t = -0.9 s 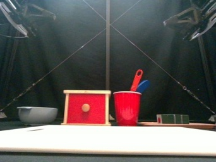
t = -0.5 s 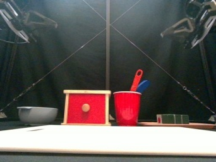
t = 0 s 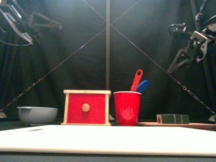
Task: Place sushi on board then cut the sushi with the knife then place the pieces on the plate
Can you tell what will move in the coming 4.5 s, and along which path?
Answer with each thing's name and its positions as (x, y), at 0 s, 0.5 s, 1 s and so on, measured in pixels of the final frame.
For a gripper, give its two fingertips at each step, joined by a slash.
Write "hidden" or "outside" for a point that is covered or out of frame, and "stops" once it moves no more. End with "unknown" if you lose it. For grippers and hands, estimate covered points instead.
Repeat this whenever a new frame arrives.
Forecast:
green toy sushi roll: (173, 119) (173, 119) (173, 119) (173, 119) (173, 119) (173, 116) (173, 102) (176, 85) (172, 82) (160, 85)
left gripper: (61, 26)/(60, 29) (61, 27)/(60, 30) (61, 29)/(60, 32) (60, 31)/(59, 33) (60, 31)/(59, 34) (60, 31)/(59, 34) (60, 32)/(59, 34) (60, 32)/(59, 35) (59, 35)/(58, 37) (57, 38)/(56, 41)
right gripper: (168, 71)/(169, 73) (168, 86)/(167, 87) (170, 102)/(168, 102) (172, 116)/(169, 115) (174, 122)/(170, 121) (172, 117)/(170, 117) (171, 100)/(170, 102) (173, 80)/(174, 85) (167, 76)/(169, 82) (153, 79)/(157, 85)

